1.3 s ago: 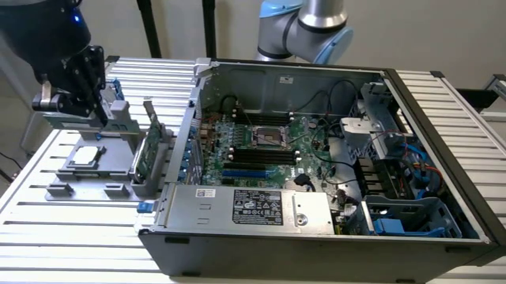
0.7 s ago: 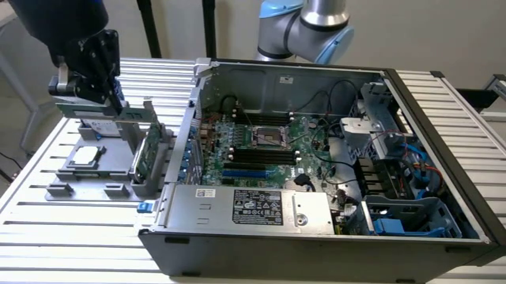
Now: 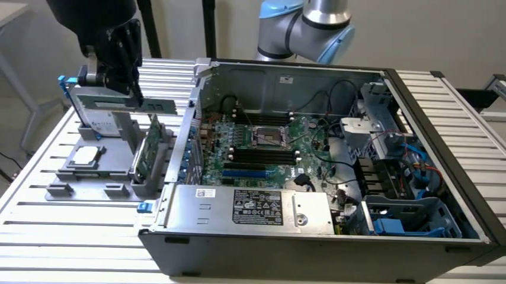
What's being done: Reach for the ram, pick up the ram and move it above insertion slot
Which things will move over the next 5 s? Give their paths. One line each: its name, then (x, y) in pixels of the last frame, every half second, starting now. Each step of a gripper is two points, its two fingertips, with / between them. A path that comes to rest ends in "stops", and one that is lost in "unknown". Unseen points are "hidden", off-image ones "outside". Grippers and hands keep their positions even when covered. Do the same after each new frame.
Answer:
green RAM stick: (128, 105) (144, 101) (161, 98) (178, 96) (194, 96) (210, 96) (225, 97) (241, 100) (253, 100) (262, 99) (264, 95)
gripper: (146, 104)/(146, 106) (163, 100)/(163, 102) (181, 98)/(180, 99) (197, 96)/(197, 98) (213, 95)/(213, 97) (229, 96)/(229, 97) (245, 98)/(245, 99) (259, 101)/(260, 102) (273, 102)/(273, 104) (280, 100)/(280, 101) (280, 96)/(280, 97)

